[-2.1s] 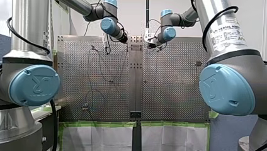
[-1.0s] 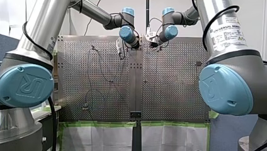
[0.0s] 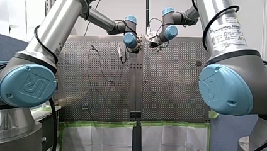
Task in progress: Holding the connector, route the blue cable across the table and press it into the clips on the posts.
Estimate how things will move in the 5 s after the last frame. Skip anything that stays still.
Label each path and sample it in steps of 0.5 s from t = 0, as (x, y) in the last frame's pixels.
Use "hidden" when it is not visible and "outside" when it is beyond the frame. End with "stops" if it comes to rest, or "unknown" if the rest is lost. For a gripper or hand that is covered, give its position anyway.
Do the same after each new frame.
blue cable with connector: (111, 75) (111, 75) (111, 75) (112, 75) (113, 75) (114, 74) (115, 74) stops
robot's left gripper: (137, 49) (137, 49) (136, 50) (137, 55) (137, 61) (138, 77) (138, 79) (139, 79) (140, 84) (140, 82) (137, 79)
robot's right gripper: (151, 45) (151, 45) (151, 46) (151, 51) (152, 58) (152, 68) (154, 76) (157, 78) (158, 79) (161, 81) (165, 79)

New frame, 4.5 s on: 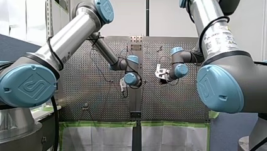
robot's left gripper: (140, 82) (137, 79) (137, 81) (139, 78) (144, 78) (154, 77) (158, 79) (156, 82) (157, 76) (160, 80) (159, 81)
robot's right gripper: (161, 81) (165, 79) (167, 78) (170, 79) (172, 73) stops

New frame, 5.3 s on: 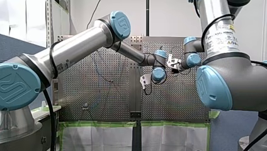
robot's left gripper: (157, 78) (158, 68) (157, 59) (155, 54) (156, 52) (154, 51) (153, 54) (154, 55) (155, 57) (156, 50) (150, 42)
robot's right gripper: (173, 70) (171, 57) (171, 51) (170, 47) (170, 44) (170, 45) (172, 47) (175, 47) stops

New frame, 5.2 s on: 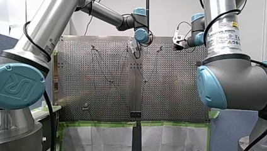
robot's left gripper: (148, 39) (147, 30) (146, 29) (144, 39) (142, 45) (140, 51) (137, 56) (134, 62) (130, 66) (125, 72) (119, 81)

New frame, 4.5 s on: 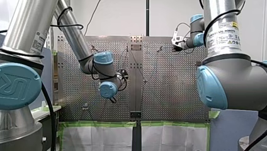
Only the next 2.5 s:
robot's left gripper: (125, 72) (119, 81) stops

